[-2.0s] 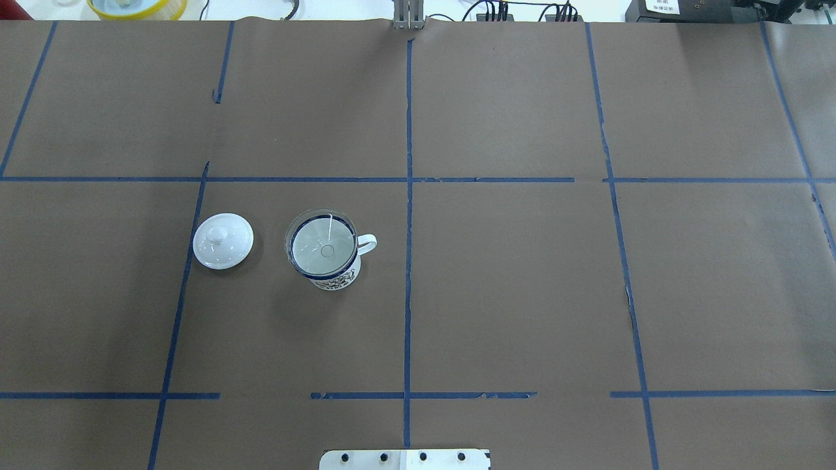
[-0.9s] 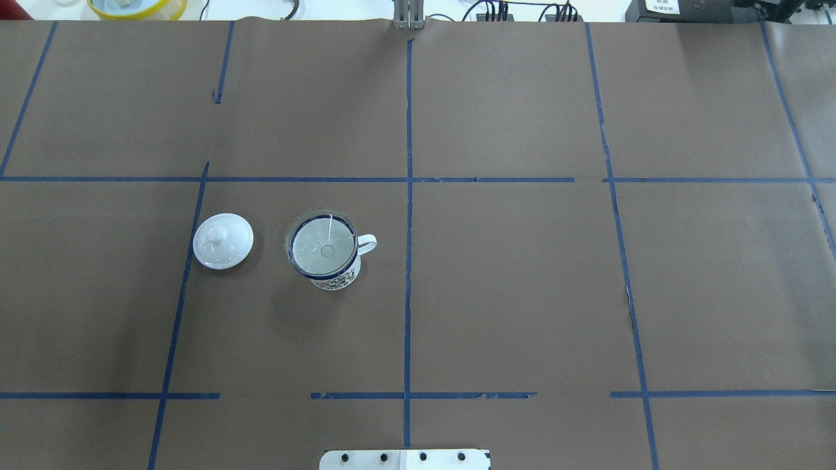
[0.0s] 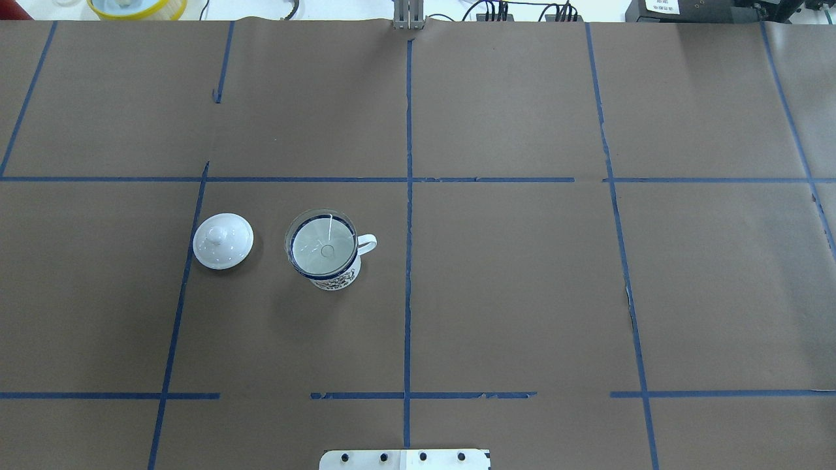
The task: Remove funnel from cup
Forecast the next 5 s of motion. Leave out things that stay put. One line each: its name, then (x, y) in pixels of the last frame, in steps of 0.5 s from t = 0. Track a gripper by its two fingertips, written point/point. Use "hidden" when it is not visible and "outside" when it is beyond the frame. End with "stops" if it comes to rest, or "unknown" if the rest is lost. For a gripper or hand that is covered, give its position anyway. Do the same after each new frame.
clear glass funnel: (321, 244) (321, 244) (321, 244) (321, 244) (321, 244) (322, 244) (325, 245) (328, 242) (297, 198) (274, 137) (255, 75)
robot's left gripper: outside outside (132, 135)/(192, 144) (228, 193)/(283, 201) (262, 228)/(313, 236) (275, 236)/(312, 242) (295, 240)/(298, 241) (298, 238)/(300, 239) (270, 200)/(273, 200) (225, 124)/(228, 124) (224, 72)/(227, 72)

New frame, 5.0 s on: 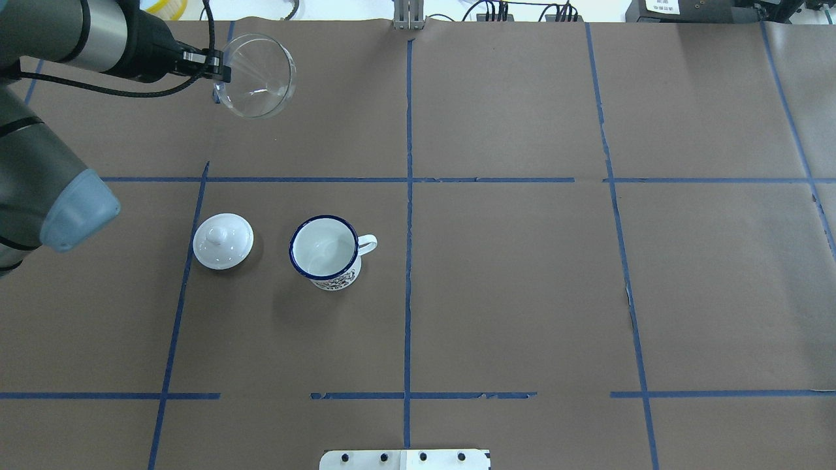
clear glass funnel: (256, 76) (233, 52) (252, 102) (258, 130) (251, 136) (248, 135) stops
robot's left gripper: (225, 74)/(228, 74) (206, 47)/(208, 47) (230, 99)/(232, 99) (235, 129)/(237, 129) (227, 132)/(229, 133) (214, 131)/(233, 131) (204, 129)/(247, 132) (158, 150)/(202, 155) (155, 177)/(203, 184) (180, 188)/(231, 193) (186, 205)/(235, 209)

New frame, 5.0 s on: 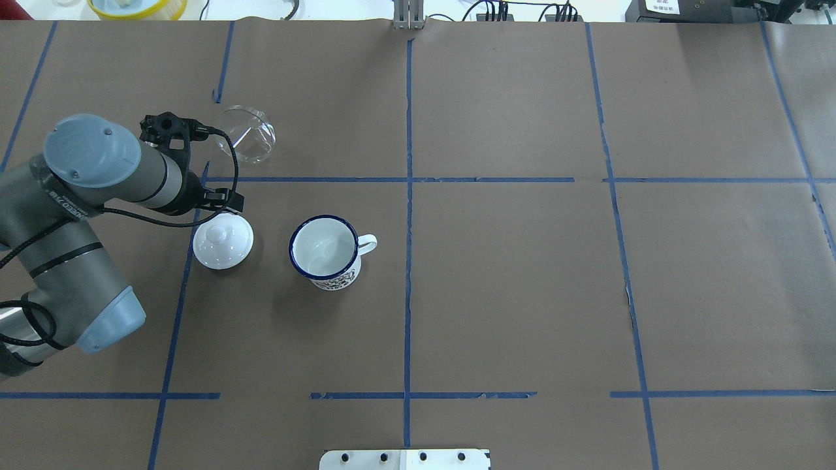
robot's left gripper: (186, 204)/(235, 209) (184, 213)/(233, 217) (189, 221)/(233, 225) (194, 222)/(232, 225) (196, 224)/(231, 226) (199, 228)/(233, 231) (202, 229)/(232, 232) (203, 230)/(231, 232) (203, 231)/(231, 233) (207, 236)/(231, 238) (211, 235)/(229, 236)

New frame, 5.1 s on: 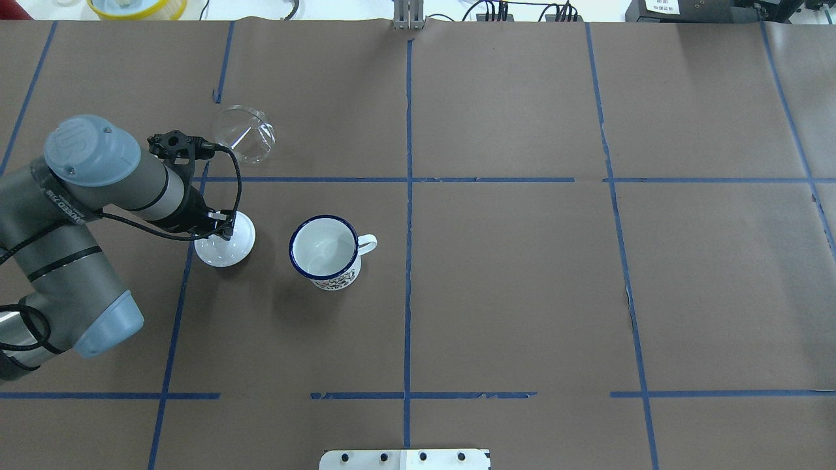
white lid with knob: (225, 238) (204, 227) (234, 219) (294, 233) (325, 246) stops
robot's left gripper: (210, 233)/(229, 235) (189, 224)/(210, 226) (208, 210)/(232, 211) (291, 230)/(315, 229) (314, 240)/(336, 239) (310, 242)/(331, 241) (306, 243)/(328, 242) (309, 242)/(330, 241) (310, 242)/(331, 241) (307, 242)/(332, 241) (289, 240)/(345, 237)

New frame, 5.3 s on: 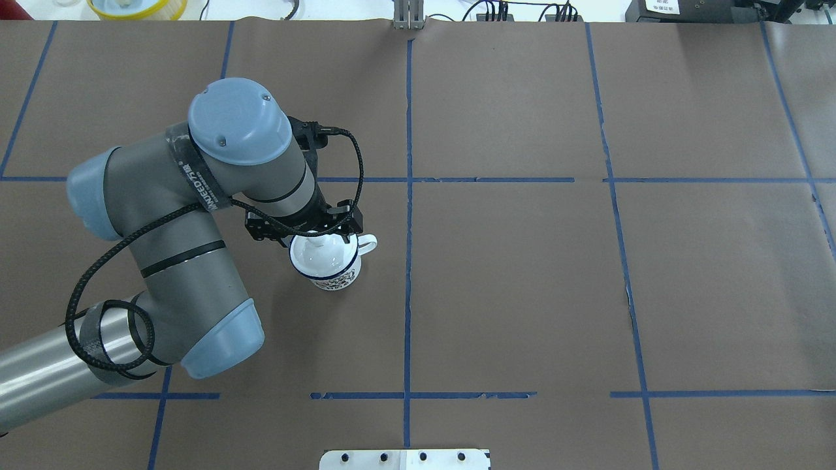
robot's left gripper: (290, 241)/(346, 238) (298, 247)/(354, 245) (309, 257)/(364, 255) (316, 265)/(371, 263) (318, 265)/(373, 263) (320, 265)/(374, 263) (305, 262)/(362, 260) (238, 187)/(297, 188) (145, 120)/(202, 134) outside/(40, 98) outside

